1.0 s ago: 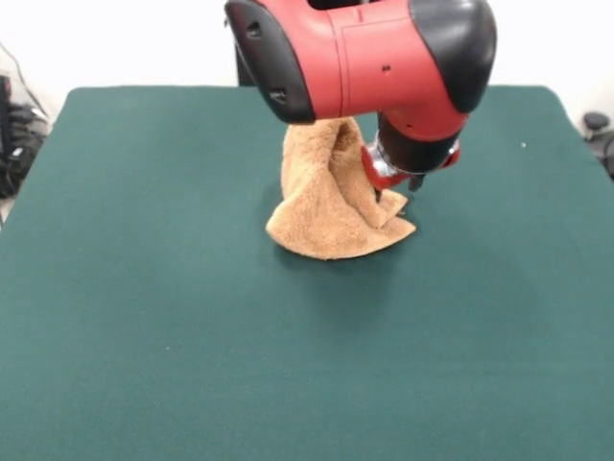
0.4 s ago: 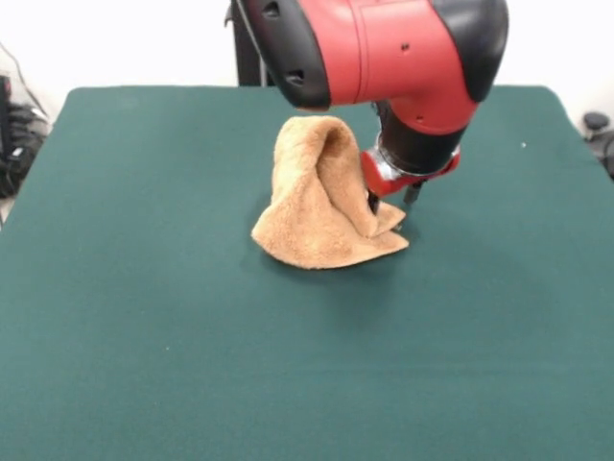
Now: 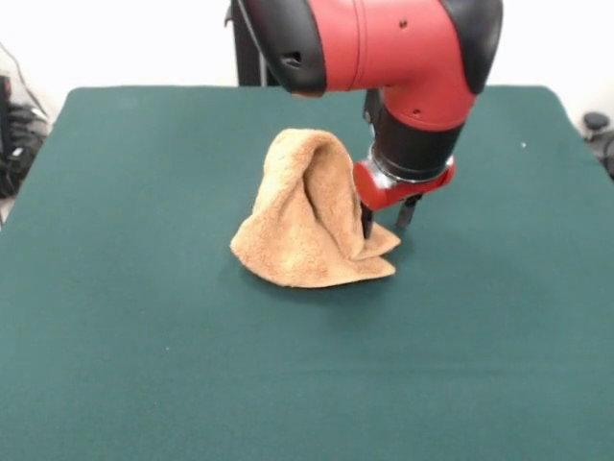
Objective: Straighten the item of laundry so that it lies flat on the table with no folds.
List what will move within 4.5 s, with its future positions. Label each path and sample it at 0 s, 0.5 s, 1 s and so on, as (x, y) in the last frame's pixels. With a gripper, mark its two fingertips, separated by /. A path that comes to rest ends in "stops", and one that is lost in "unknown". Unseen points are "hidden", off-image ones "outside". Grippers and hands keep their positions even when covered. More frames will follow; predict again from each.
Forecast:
orange towel: (309, 217) (302, 217) (301, 217) (290, 217) (273, 212) (266, 210) (266, 209) (221, 197) (154, 210) (121, 230)
gripper: (393, 232)/(373, 239) (373, 240)/(373, 240) (369, 234)/(369, 234) (334, 178)/(334, 178) (277, 119)/(277, 119) (272, 86)/(272, 86) (272, 51)/(272, 51) (131, 3)/(131, 3) (6, 51)/(6, 51) (72, 79)/(72, 79)

